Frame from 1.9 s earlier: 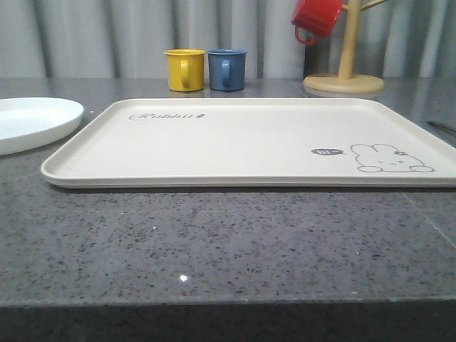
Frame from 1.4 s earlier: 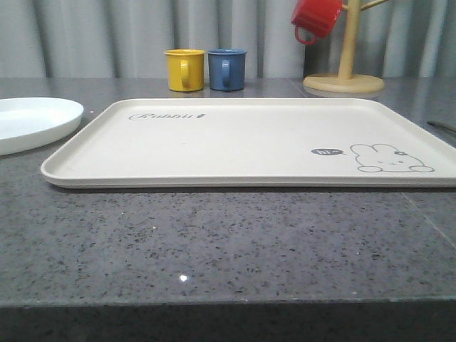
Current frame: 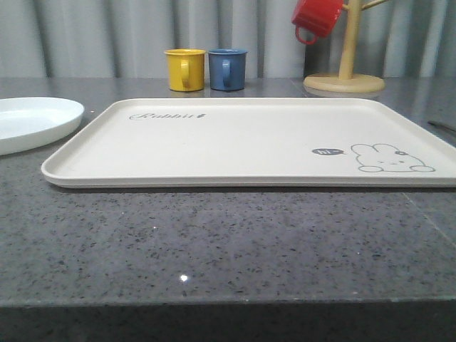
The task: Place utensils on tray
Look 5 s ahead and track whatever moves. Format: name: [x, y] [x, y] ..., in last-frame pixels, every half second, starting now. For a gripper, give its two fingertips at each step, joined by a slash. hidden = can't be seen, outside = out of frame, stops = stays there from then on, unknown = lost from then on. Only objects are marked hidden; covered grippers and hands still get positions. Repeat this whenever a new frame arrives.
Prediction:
white plate: [14, 125] [14, 125] [14, 125] [14, 125] [16, 125] [18, 125] [96, 112] [175, 107] [174, 140] stops
robot's left gripper: outside outside outside outside outside outside [11, 47]/[12, 47] [126, 98]/[127, 97] [114, 110]/[130, 105] [131, 38]/[154, 30] outside

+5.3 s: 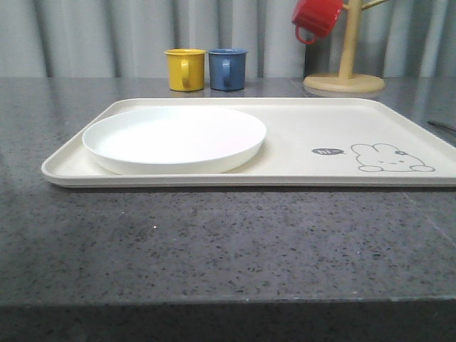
metal fork: [445, 128] [445, 128] [445, 128] [445, 128] [445, 122] [445, 111] [376, 117] [329, 140] [316, 144] [312, 144] [311, 144]
robot's right gripper: outside outside outside outside outside outside [355, 96]/[361, 97] [321, 132]/[327, 134] [303, 127]/[329, 133] [416, 51]/[452, 47] outside

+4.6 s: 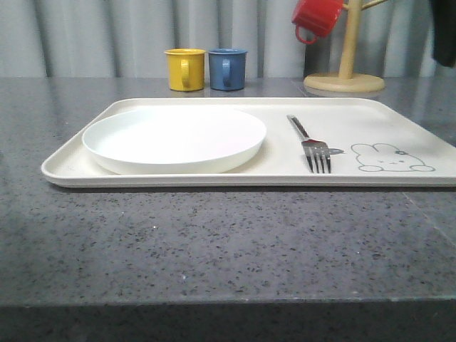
pair of metal chopsticks: hidden hidden hidden hidden hidden [369, 125] [354, 138] [348, 144] stops
robot's right gripper: outside outside outside outside outside [375, 130]/[390, 134] [354, 136]/[375, 143] outside outside outside outside

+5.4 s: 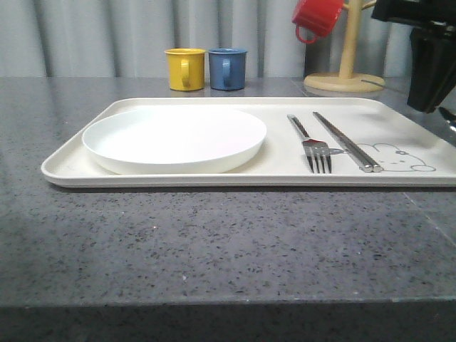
metal spoon: [429, 106] [414, 140] [413, 145] stops
robot's right gripper: [432, 103]/[439, 104] [400, 134]/[418, 138] [408, 45]/[436, 49] outside outside outside outside outside stops

